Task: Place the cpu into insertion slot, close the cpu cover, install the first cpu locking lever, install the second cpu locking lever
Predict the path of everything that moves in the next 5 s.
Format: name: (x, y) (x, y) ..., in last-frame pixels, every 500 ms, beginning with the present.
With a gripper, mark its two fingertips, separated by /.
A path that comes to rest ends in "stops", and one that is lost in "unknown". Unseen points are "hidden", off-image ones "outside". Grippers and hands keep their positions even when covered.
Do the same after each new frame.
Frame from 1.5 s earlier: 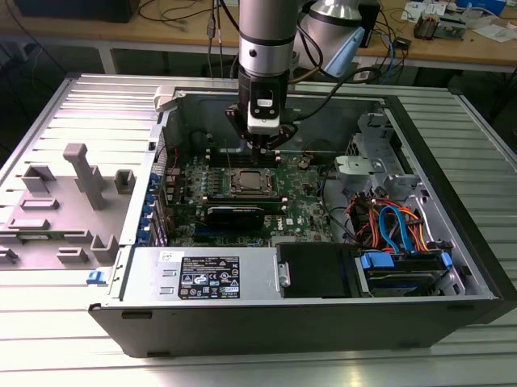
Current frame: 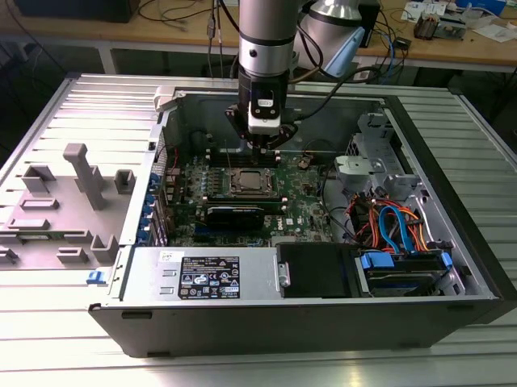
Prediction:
gripper: (256, 160)/(256, 159) (256, 160)/(256, 159) (254, 159)/(254, 159) (249, 160)/(249, 160) (246, 160)/(246, 160) (246, 156)/(246, 156) (246, 156)/(246, 156) (245, 156)/(245, 156) stops

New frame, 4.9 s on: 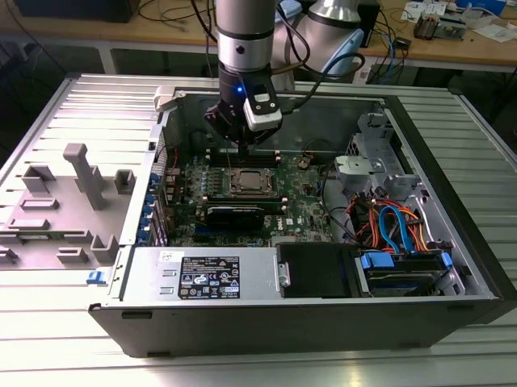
gripper: (242, 157)/(242, 157) (238, 157)/(237, 157) (232, 157)/(231, 157) (231, 157)/(231, 157) (228, 158)/(227, 158) (225, 158)/(225, 158) (225, 158)/(225, 158) (225, 158)/(225, 158) (222, 158)/(222, 158) (219, 157)/(219, 157) (219, 155)/(218, 155)

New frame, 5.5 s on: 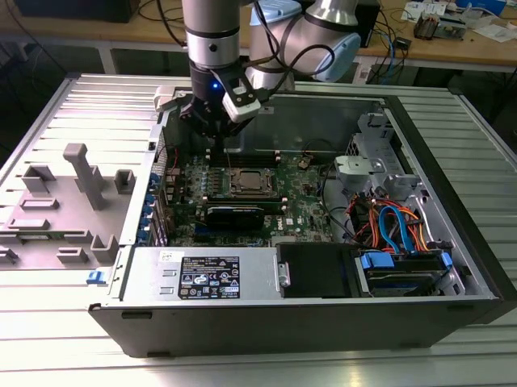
first metal cpu locking lever: (228, 155) (228, 155) (229, 155) (238, 157) (246, 160) stops
second metal cpu locking lever: (273, 182) (273, 182) (273, 182) (272, 182) (253, 187) stops
gripper: (219, 151)/(219, 151) (219, 149)/(219, 149) (222, 149)/(221, 149) (227, 149)/(227, 149) (233, 151)/(233, 151) stops

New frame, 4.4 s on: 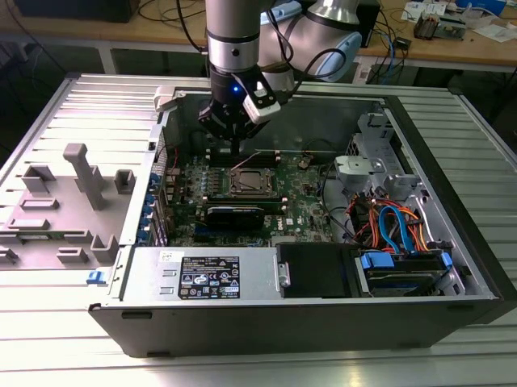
gripper: (234, 153)/(234, 153) (234, 153)/(234, 153) (236, 154)/(235, 154) (236, 154)/(236, 154) (236, 154)/(236, 154) (237, 156)/(237, 156) (239, 156)/(239, 156) (239, 156)/(239, 156) (243, 157)/(242, 157) stops

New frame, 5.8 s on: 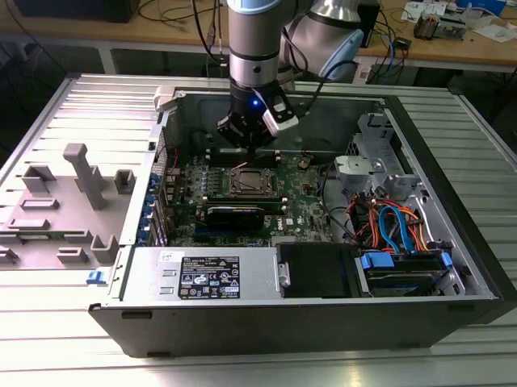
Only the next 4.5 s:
gripper: (250, 159)/(249, 159) (252, 161)/(251, 161) (253, 162)/(252, 162) (255, 164)/(255, 164) (256, 166)/(256, 166) stops

